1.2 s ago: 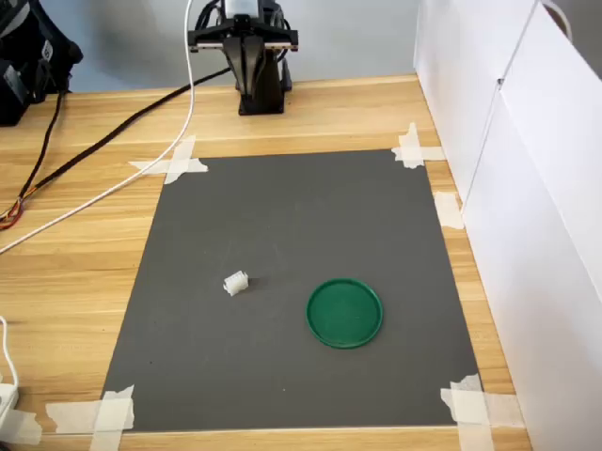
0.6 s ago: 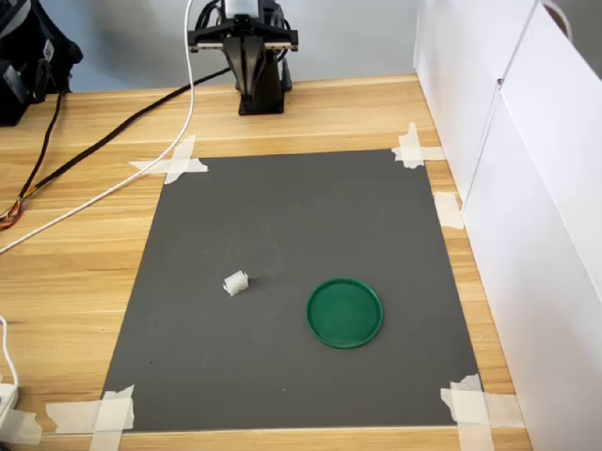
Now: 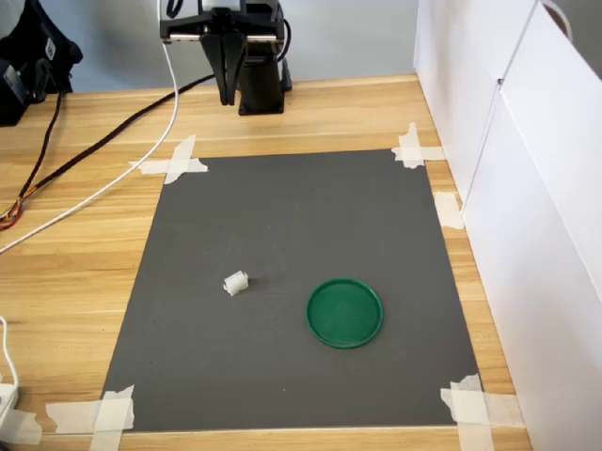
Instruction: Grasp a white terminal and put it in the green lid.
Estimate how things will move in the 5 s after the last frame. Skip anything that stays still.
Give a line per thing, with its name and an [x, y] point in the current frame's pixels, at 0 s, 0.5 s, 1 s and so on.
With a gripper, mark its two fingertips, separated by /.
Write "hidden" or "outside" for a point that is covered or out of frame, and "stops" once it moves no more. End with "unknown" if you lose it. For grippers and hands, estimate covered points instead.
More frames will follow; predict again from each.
white terminal: [236, 283] [236, 283] [236, 283] [236, 283] [236, 283] [236, 283] [236, 283] hidden [278, 264] [310, 280] [343, 299]
gripper: [233, 103]/[233, 103] [202, 150]/[202, 150] [211, 192]/[183, 200] [228, 194]/[174, 223] [247, 217]/[202, 251] [251, 246]/[209, 281] [256, 261]/[215, 295] [250, 271]/[225, 290] [255, 256]/[232, 275] [343, 256]/[326, 278] [345, 287]/[329, 308]

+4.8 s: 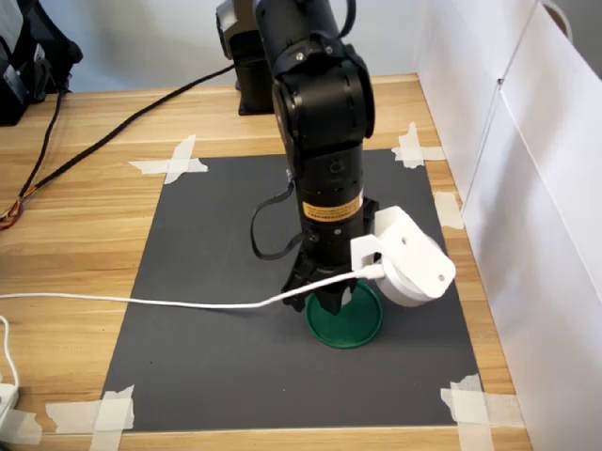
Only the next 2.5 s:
gripper: [345, 284]/[329, 305] [351, 284]/[333, 310] [355, 244]/[330, 274] [337, 15]/[324, 17] outside [223, 36]/[223, 36]

